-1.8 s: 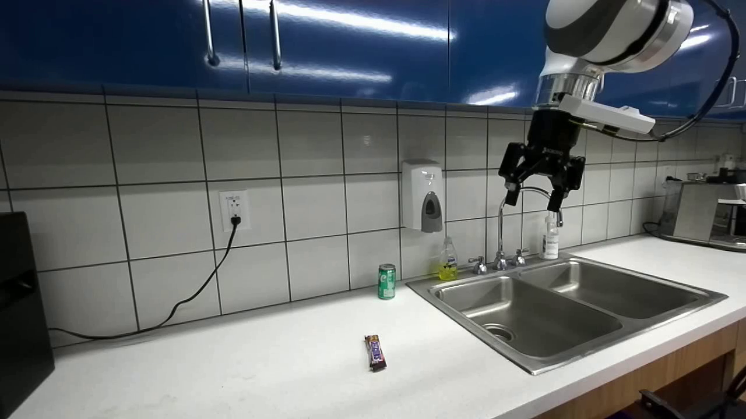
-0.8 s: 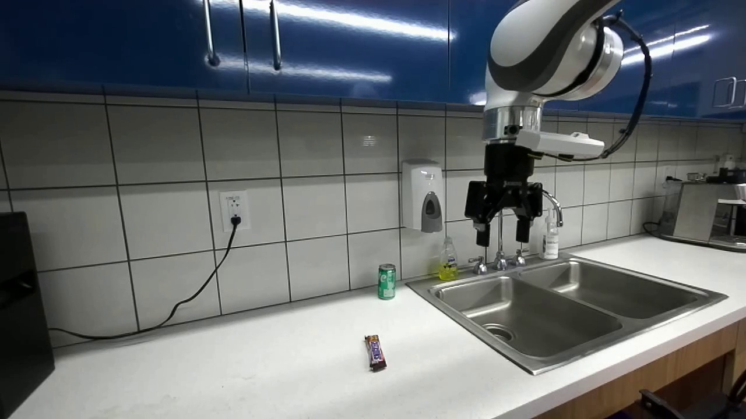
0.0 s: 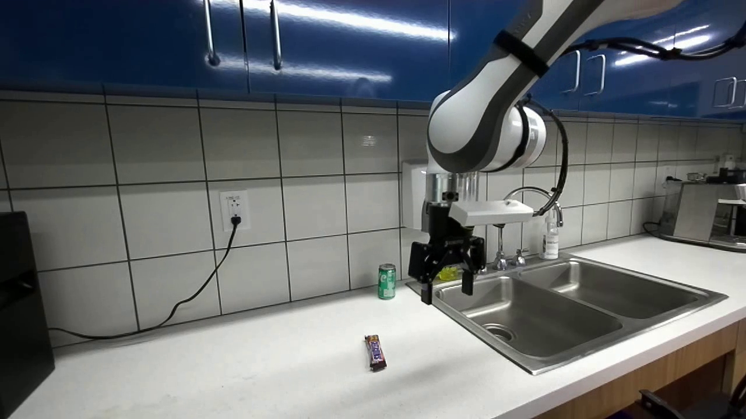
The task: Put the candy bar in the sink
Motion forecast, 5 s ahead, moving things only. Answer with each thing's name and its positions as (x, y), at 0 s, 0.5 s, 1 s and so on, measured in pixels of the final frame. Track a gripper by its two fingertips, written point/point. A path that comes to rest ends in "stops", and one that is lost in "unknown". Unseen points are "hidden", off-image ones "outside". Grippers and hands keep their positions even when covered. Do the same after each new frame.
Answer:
gripper: (464, 292)/(429, 302) (437, 312)/(401, 322) (412, 325)/(375, 335) (392, 340)/(354, 348) (389, 337)/(353, 344) (394, 338)/(358, 346) (398, 337)/(363, 345) (401, 340)/(366, 348) (402, 341)/(367, 349) (402, 343)/(367, 352) (398, 347)/(371, 354)

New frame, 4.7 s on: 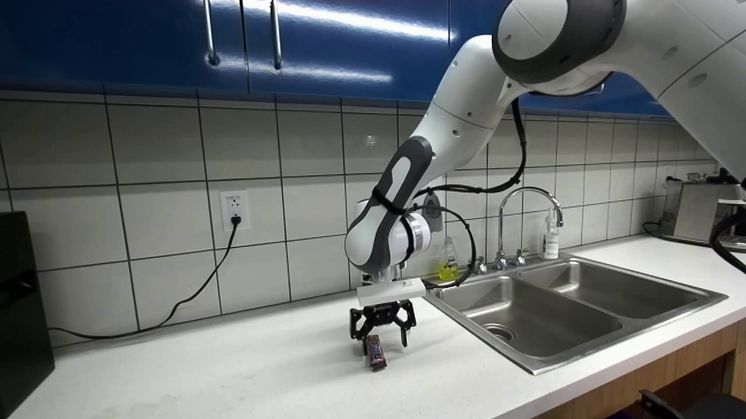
brown candy bar: (375, 353) (379, 352) (383, 351) (392, 339) (404, 319) (416, 300) (448, 287) (491, 279) (519, 282) (529, 305) (533, 329)
gripper: (402, 344)/(368, 353) (394, 349)/(374, 354) (388, 350)/(379, 352) (384, 341)/(375, 343) (380, 315)/(372, 316) (407, 301)/(399, 302) (454, 285)/(445, 285) (501, 278)/(492, 277) (525, 286)/(517, 285) (535, 312)/(526, 310) (538, 335)/(529, 334)

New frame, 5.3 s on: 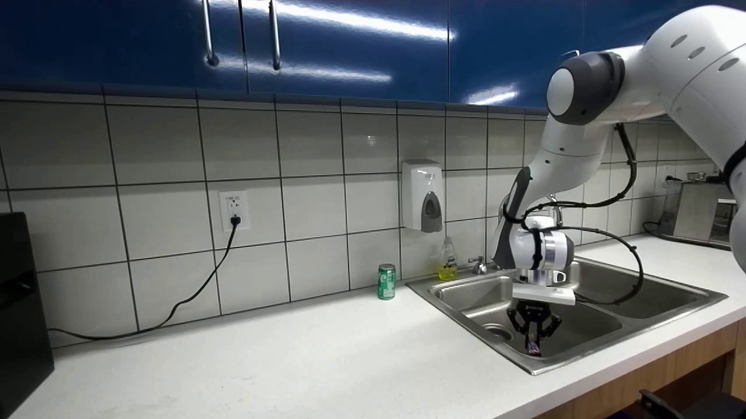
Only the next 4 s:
gripper: (537, 349)/(528, 347) (538, 360)/(529, 359) (543, 356)/(519, 353) (539, 338)/(506, 334) (527, 313)/(496, 309) (526, 297)/(496, 297) (534, 298)/(504, 300) (550, 303)/(521, 306) (571, 307)/(543, 311)

